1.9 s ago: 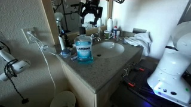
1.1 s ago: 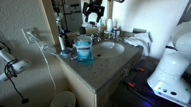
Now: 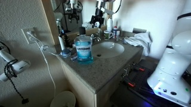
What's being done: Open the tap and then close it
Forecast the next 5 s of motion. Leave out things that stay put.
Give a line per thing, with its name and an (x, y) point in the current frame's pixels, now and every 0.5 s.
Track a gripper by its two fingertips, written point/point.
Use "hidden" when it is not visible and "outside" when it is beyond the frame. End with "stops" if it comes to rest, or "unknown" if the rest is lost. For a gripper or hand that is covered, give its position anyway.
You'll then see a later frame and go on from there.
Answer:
gripper: (99, 28)/(93, 28) (101, 33)/(95, 33) (99, 34)/(94, 35) (98, 34)/(93, 35) (97, 34)/(93, 35) (95, 35)/(94, 35) stops

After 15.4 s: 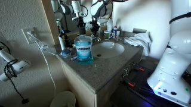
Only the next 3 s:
gripper: (95, 35)/(94, 35) (96, 35)/(94, 36) (98, 33)/(93, 36) (97, 31)/(92, 33) (99, 24)/(94, 26) (102, 19)/(97, 21) (106, 20)/(101, 22)

